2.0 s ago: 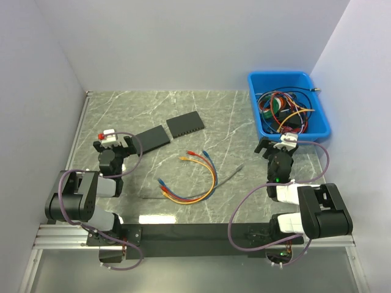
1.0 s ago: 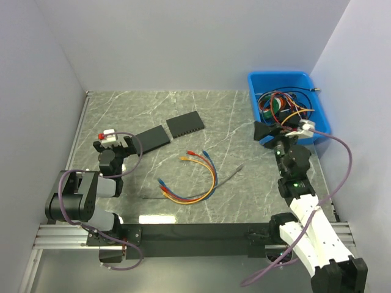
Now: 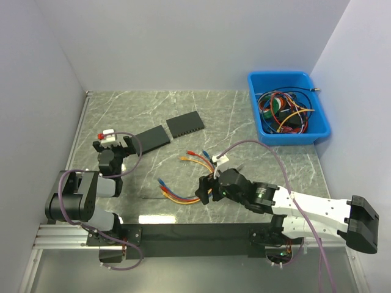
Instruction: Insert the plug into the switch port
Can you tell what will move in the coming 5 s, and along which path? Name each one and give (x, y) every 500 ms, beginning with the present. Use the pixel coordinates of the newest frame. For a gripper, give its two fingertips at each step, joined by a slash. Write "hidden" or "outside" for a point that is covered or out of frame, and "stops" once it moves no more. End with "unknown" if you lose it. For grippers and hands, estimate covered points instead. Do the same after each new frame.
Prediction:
grey ethernet cable: (195, 190) (195, 190) (195, 190) (195, 190) (195, 190) (195, 190) (195, 190) (195, 190) (197, 190) (210, 188) (225, 187)
red ethernet cable: (194, 179) (194, 179) (194, 179) (194, 179) (194, 179) (194, 179) (194, 179) (194, 179) (195, 179) (199, 178) (210, 175)
blue ethernet cable: (194, 181) (194, 181) (194, 181) (194, 181) (194, 181) (194, 181) (194, 181) (194, 181) (194, 181) (200, 179) (213, 177)
robot's left gripper: (110, 140)/(130, 137) (104, 125)/(120, 115) (95, 128)/(113, 116) (98, 149)/(118, 139) (99, 150)/(119, 140) (99, 150)/(119, 140) (99, 150)/(119, 140) (99, 150)/(119, 140) (99, 150)/(119, 140) (107, 146)/(126, 136) (127, 119)/(143, 110)
robot's right gripper: (196, 192)/(210, 185) (195, 197)/(209, 189) (184, 205)/(196, 192) (156, 204)/(167, 189) (144, 202)/(154, 185) (147, 201)/(155, 188) (148, 200)/(152, 193) (147, 198)/(149, 194) (147, 195)/(147, 195) (166, 176)/(166, 176) (182, 162)/(182, 162)

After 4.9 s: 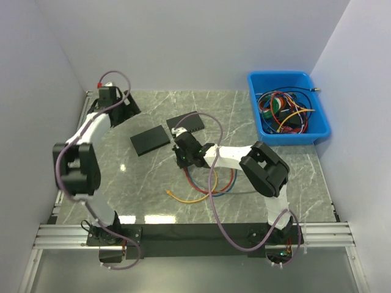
black network switch: (150, 140) (150, 141) (154, 145) (159, 151) stops
grey ethernet cable: (225, 187) (229, 187) (230, 187) (230, 187) (230, 188) (232, 192) (233, 193) (230, 191) (229, 191) (231, 194) (229, 196)
red ethernet cable: (210, 175) (213, 174) (214, 174) (214, 174) (214, 174) (217, 177) (218, 178) (217, 178) (217, 178) (218, 182) (215, 185)
blue ethernet cable: (213, 177) (216, 177) (217, 176) (217, 176) (217, 177) (219, 179) (220, 180) (219, 180) (219, 181) (220, 184) (217, 187)
robot's left gripper: (123, 120)/(139, 111) (137, 131)/(153, 124) (143, 138)/(159, 131) (147, 150)/(164, 144) (132, 135)/(152, 129) (131, 136)/(152, 133) (136, 147)/(155, 144) stops
robot's right gripper: (180, 163)/(180, 163) (186, 159)/(186, 159) (186, 159)/(186, 159) (185, 159)/(185, 159) (186, 160)/(186, 160) (181, 170)/(181, 170) (188, 173)/(188, 173) (188, 163)/(192, 161) (184, 164)/(189, 161) (187, 169)/(188, 168) (171, 179)/(171, 179)

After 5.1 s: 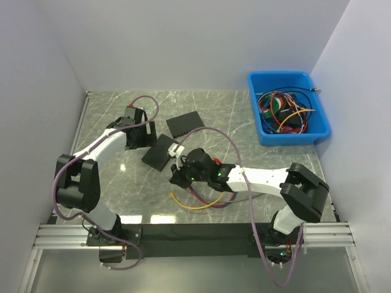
grey ethernet cable: (227, 196) (225, 194) (223, 193) (222, 193) (222, 193) (221, 193) (220, 193) stops
robot's left gripper: (137, 147)/(155, 144) (137, 150)/(156, 148) (143, 145)/(158, 142) (145, 145)/(157, 142) (142, 149)/(154, 146) (143, 149)/(155, 145) (143, 149)/(155, 145) (143, 148)/(155, 145) (144, 148)/(156, 145) (146, 149)/(158, 145) (148, 149)/(159, 145)
robot's right gripper: (171, 181)/(171, 180) (173, 175)/(174, 174) (173, 171)/(173, 170) (172, 170)/(172, 169) (171, 170)/(172, 169) (170, 170)/(170, 170) (168, 172)/(168, 171) (168, 170)/(169, 170) (165, 168)/(165, 167) stops

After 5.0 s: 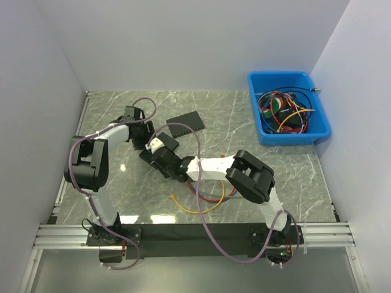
robot's right gripper: (164, 167)/(165, 167) (164, 166)/(165, 166) (162, 164)/(163, 164) (161, 163)/(162, 162) (161, 161)/(161, 161) (166, 163)/(175, 158) (165, 147)/(177, 143) (172, 135)/(182, 134) (169, 141)/(179, 140) (171, 139)/(181, 138) (168, 139)/(175, 138)

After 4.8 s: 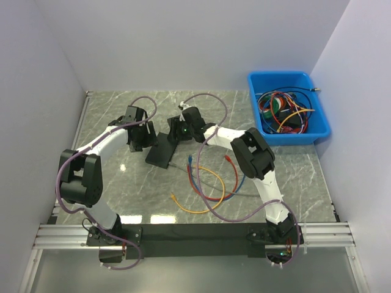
black network switch: (162, 151) (159, 154) (158, 159) stops
grey ethernet cable: (221, 187) (217, 188) (214, 189) stops
yellow ethernet cable: (202, 190) (202, 190) (202, 190) (202, 190) (202, 190) (202, 190) (202, 190) (199, 192) (188, 189) (187, 191) (189, 193)
robot's left gripper: (143, 150)/(157, 145) (143, 150)/(157, 145) (142, 150)/(156, 145) (141, 143)/(156, 139) (135, 135)/(150, 132) (132, 136)/(147, 133) (132, 137)/(147, 134) (132, 137)/(147, 134) (132, 137)/(147, 134) (133, 137)/(148, 134) (137, 138)/(152, 135)
robot's right gripper: (168, 138)/(176, 138) (171, 144)/(175, 144) (171, 156)/(180, 156) (185, 144)/(196, 142) (209, 162)/(220, 160) (201, 169)/(211, 165) (197, 168)/(207, 163) (199, 166)/(204, 164) (201, 165)/(202, 165) stops

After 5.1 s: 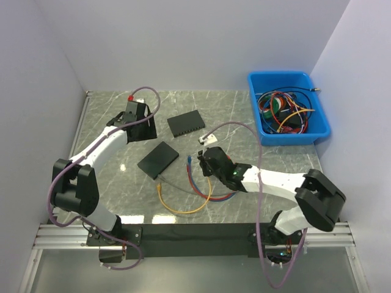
yellow ethernet cable: (188, 193) (188, 197) (188, 198) (189, 198) (192, 200) (199, 202) (200, 203) (200, 199) (186, 197) (173, 195) (169, 196)
robot's left gripper: (139, 138)/(154, 136) (166, 137)/(177, 138) (184, 147)/(194, 150) (189, 152)/(197, 155) (193, 155)/(198, 157) (197, 158)/(199, 158) (191, 156)/(200, 160) (157, 141)/(172, 140) (135, 140)/(150, 136) (129, 147)/(143, 144) (132, 149)/(146, 146)
robot's right gripper: (201, 164)/(202, 163) (196, 164)/(197, 164) (196, 163)/(197, 163) (198, 164)/(199, 163) (198, 166)/(199, 165) (202, 167)/(203, 166) (203, 168)/(204, 168) (199, 165)/(200, 165) (185, 170)/(186, 169) (174, 167)/(175, 167) (176, 175)/(176, 174)

